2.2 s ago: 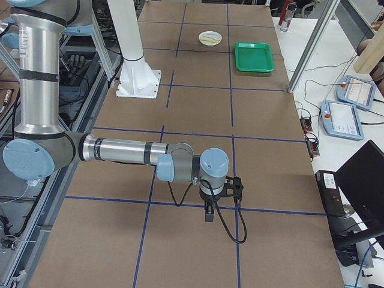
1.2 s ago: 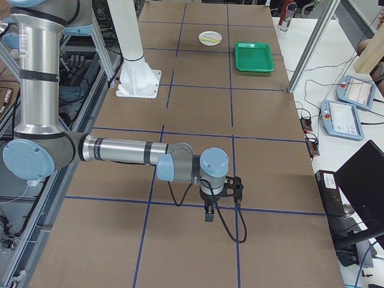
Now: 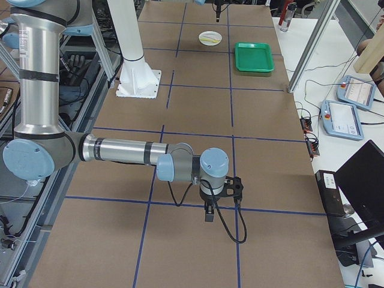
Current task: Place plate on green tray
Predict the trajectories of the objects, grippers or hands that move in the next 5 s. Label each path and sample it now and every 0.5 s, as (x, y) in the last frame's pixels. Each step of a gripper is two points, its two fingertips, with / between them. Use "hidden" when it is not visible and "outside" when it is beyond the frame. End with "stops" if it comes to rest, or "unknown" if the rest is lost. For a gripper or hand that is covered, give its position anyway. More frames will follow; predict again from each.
white plate with yellow cutlery: (210, 38) (210, 38) (210, 38) (210, 38) (210, 38) (210, 38) (210, 38) (209, 36) (210, 35) (222, 38) (233, 42)
right gripper: (217, 22)/(218, 20) (215, 27)/(216, 25) (213, 32)/(214, 29) (212, 34)/(213, 32) (212, 34)/(213, 32) (212, 35)/(212, 32) (211, 34)/(212, 33) (210, 31)/(210, 31) (211, 30)/(211, 28) (220, 33)/(220, 32) (230, 36)/(229, 35)

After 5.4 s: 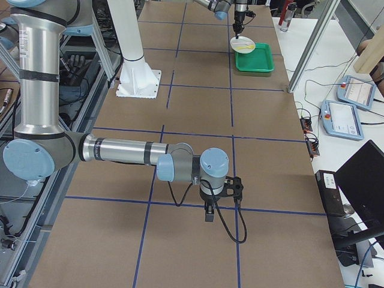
white plate with yellow cutlery: (242, 44) (245, 49) (247, 53) (249, 57) stops
right gripper: (237, 39)/(236, 38) (240, 42)/(237, 41) (243, 45)/(237, 44) (245, 48)/(237, 47) (244, 38)/(237, 37) (243, 28)/(237, 27) (238, 16)/(234, 15) (234, 5)/(232, 4) outside outside outside

